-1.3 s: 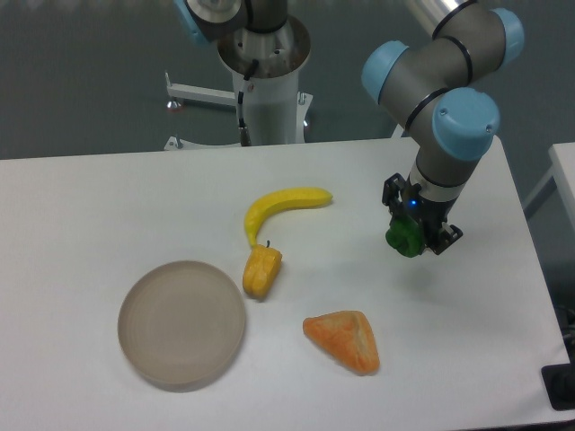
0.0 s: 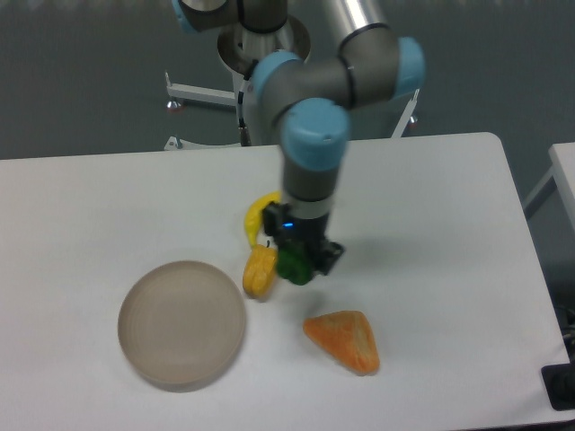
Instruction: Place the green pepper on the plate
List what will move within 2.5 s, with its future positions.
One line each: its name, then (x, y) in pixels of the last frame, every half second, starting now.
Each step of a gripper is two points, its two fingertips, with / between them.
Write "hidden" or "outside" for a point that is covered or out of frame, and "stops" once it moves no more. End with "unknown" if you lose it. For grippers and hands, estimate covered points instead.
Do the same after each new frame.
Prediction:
green pepper: (296, 264) (200, 278) (163, 301) (157, 312) (161, 303) (161, 303)
gripper: (308, 269)/(294, 259) (197, 282)/(181, 271) (173, 313)/(153, 298) (175, 318)/(139, 287) (284, 301)/(243, 274) (368, 274)/(330, 242)

